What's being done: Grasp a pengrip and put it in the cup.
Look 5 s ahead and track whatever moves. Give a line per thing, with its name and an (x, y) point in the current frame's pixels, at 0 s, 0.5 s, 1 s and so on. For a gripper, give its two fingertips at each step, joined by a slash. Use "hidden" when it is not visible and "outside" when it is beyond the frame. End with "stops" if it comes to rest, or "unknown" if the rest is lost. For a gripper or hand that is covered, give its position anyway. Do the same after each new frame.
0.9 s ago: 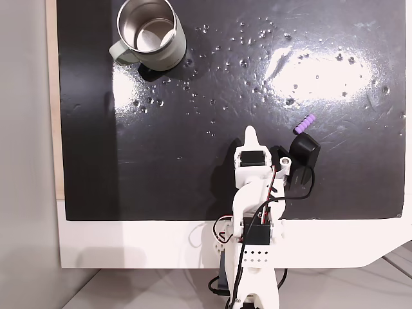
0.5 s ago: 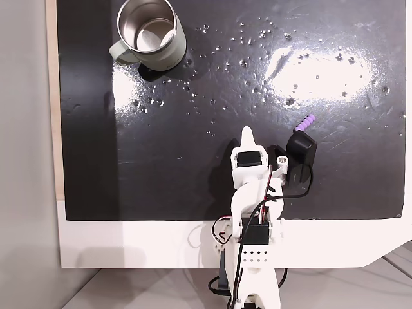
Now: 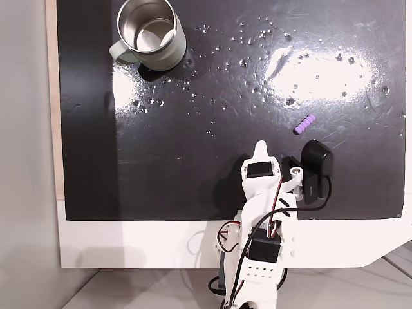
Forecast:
gripper: (264, 147)/(264, 147) (296, 178)/(296, 178) (331, 207)/(331, 207) (348, 199)/(348, 199) (364, 180)/(364, 180) (365, 153)/(365, 150) (351, 133)/(352, 107) (316, 129)/(313, 96) (297, 134)/(293, 112) (294, 136)/(293, 130) (298, 133)/(298, 132)

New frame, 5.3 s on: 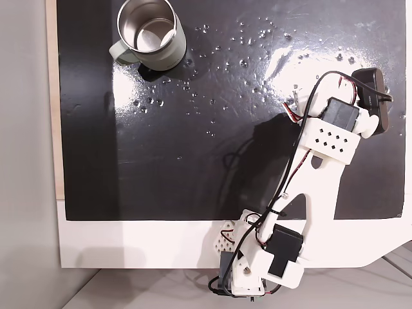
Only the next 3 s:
gripper: (303, 111)/(303, 111) (255, 83)/(255, 82) (186, 80)/(186, 80) (136, 86)/(136, 86) (105, 78)/(104, 78) (122, 32)/(122, 31) (134, 11)/(134, 11)

